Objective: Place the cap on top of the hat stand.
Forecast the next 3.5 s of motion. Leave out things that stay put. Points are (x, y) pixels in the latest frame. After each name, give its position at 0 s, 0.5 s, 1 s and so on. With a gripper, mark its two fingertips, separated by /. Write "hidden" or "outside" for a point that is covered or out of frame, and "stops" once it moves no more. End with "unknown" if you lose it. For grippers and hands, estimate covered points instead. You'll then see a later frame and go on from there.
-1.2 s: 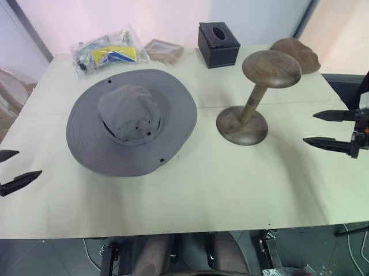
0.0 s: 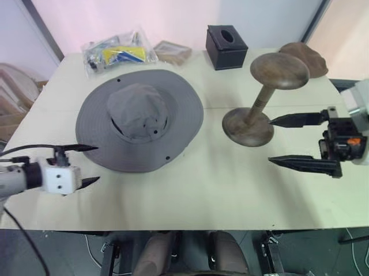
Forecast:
gray wide-brimmed hat: (139, 118) (144, 118) (160, 90) (179, 54) (257, 43) (298, 75) (280, 111) (281, 110)
left gripper: (99, 148)/(100, 177) (121, 138)/(119, 163) (132, 97)/(130, 118) (142, 48)/(142, 65) (207, 20)/(207, 39) (249, 54)/(247, 68) (238, 102)/(235, 110) (237, 105)/(231, 120)
right gripper: (269, 122)/(268, 159) (268, 114)/(266, 152) (290, 103)/(281, 140) (317, 92)/(301, 126) (347, 90)/(327, 123) (365, 102)/(348, 134) (368, 116)/(356, 148) outside

